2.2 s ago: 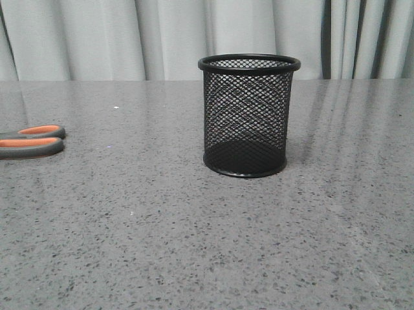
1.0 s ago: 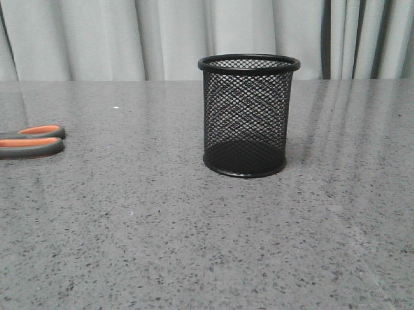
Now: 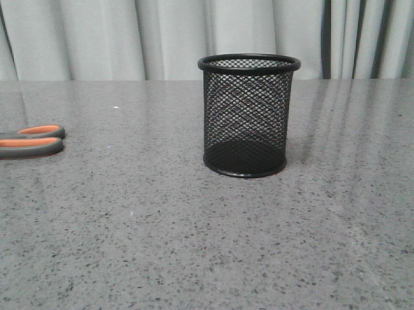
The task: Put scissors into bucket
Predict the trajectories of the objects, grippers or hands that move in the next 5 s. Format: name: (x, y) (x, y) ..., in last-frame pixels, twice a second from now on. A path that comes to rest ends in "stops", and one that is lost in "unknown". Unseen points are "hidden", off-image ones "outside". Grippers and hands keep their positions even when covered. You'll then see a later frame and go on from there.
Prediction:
gray and orange scissors: (1, 142) (1, 142) (1, 142) (1, 142) (1, 142) (1, 142) (1, 142) (1, 142) (2, 143) (3, 145) (11, 29)

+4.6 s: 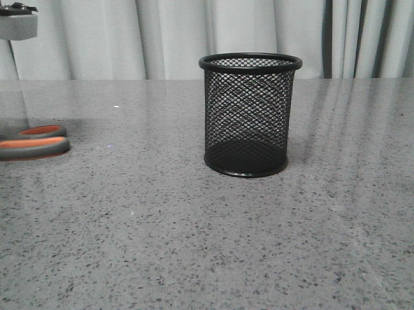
gray and orange scissors: (5, 144) (13, 0) hidden hidden hidden hidden hidden (301, 5) (296, 17) (288, 37) (279, 56)

